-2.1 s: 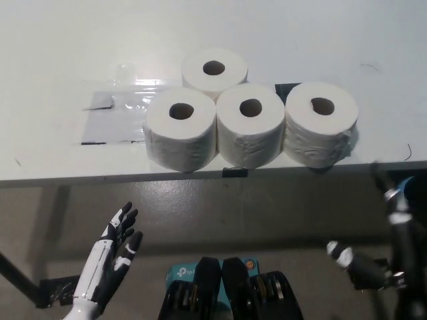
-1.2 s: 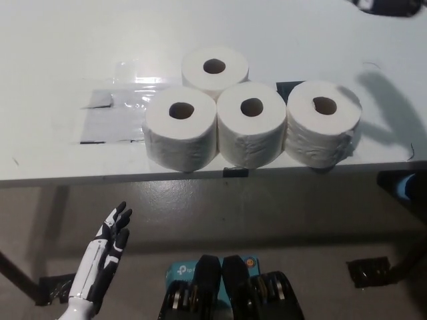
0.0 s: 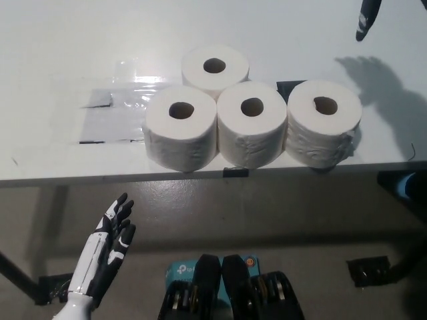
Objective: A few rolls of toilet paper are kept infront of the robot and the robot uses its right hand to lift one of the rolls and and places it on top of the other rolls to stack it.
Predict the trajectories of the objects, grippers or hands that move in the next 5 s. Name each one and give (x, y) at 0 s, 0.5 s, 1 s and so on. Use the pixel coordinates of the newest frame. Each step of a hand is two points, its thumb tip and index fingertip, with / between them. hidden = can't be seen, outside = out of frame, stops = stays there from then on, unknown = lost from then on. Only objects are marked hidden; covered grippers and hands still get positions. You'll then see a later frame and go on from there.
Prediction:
left robot hand: (133, 225)/(126, 194) (134, 225)/(126, 194) (132, 224)/(126, 193) (133, 224)/(126, 193) (135, 225)/(126, 193) (134, 224)/(126, 193) (132, 224)/(127, 192) (131, 223)/(127, 192) (128, 222)/(127, 191) (126, 220)/(127, 190) (121, 219)/(127, 189)
right robot hand: (359, 40)/(332, 0) (352, 68)/(322, 20) (346, 94)/(314, 50) (343, 102)/(313, 59) (339, 100)/(310, 55) (335, 100)/(306, 54) (330, 102)/(302, 55) (328, 105)/(301, 59) (325, 115)/(299, 73) (324, 119)/(300, 85) (317, 114)/(304, 84)

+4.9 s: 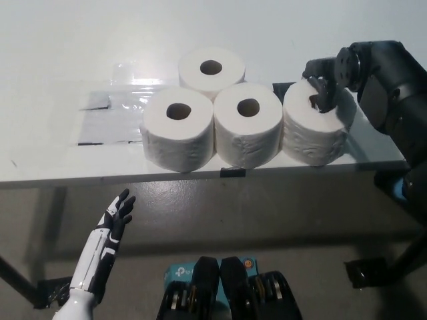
white toilet paper roll: (318, 123) (317, 112) (316, 94) (319, 93) (326, 92) (335, 46) (317, 8) (237, 46) (206, 60) (214, 63) (221, 57)
left robot hand: (121, 219)/(127, 189) (121, 219)/(127, 189) (121, 221)/(127, 191) (120, 224)/(127, 195) (119, 225)/(127, 197) (119, 228)/(126, 200) (117, 229)/(124, 202) (116, 228)/(124, 200) (116, 227)/(124, 199) (116, 227)/(124, 199) (122, 227)/(123, 199)
right robot hand: (318, 117)/(304, 87) (316, 103)/(308, 74) (316, 89)/(309, 48) (322, 95)/(329, 54) (327, 98)/(340, 52) (338, 57)/(358, 8) (331, 10)/(344, 1) (254, 57)/(245, 7) (223, 73)/(205, 18) (230, 74)/(208, 22) (236, 65)/(209, 16)

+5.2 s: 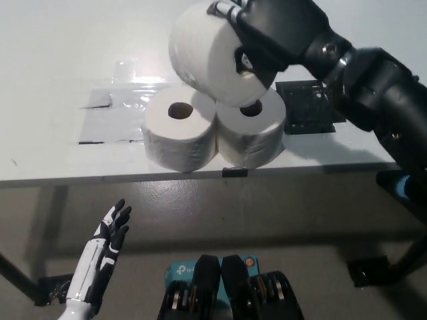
white toilet paper roll: (221, 53) (210, 78) (207, 78) (205, 69) (207, 61) (222, 73) (228, 76) (233, 72) (228, 66) (224, 63) (224, 63)
left robot hand: (126, 226)/(123, 199) (117, 229)/(123, 199) (115, 227)/(122, 197) (115, 227)/(122, 197) (118, 227)/(122, 197) (120, 227)/(121, 197) (120, 225)/(119, 196) (119, 223)/(117, 194) (123, 222)/(117, 191) (130, 222)/(118, 187) (120, 219)/(120, 187)
right robot hand: (236, 60)/(207, 12) (218, 76)/(190, 37) (214, 75)/(183, 40) (212, 67)/(178, 32) (212, 59)/(178, 22) (224, 66)/(191, 32) (228, 70)/(198, 32) (233, 65)/(205, 24) (235, 42)/(213, 8) (219, 12)/(211, 0) outside

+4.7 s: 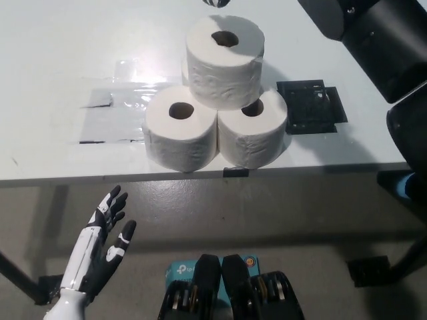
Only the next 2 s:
left robot hand: (133, 221)/(119, 186) (112, 217)/(121, 187) (115, 211)/(124, 184) (121, 193)/(129, 167) (122, 198)/(131, 171)
right robot hand: (208, 2)/(207, 0) outside (277, 120)/(262, 34) (284, 263)/(296, 181) (292, 267)/(325, 203)

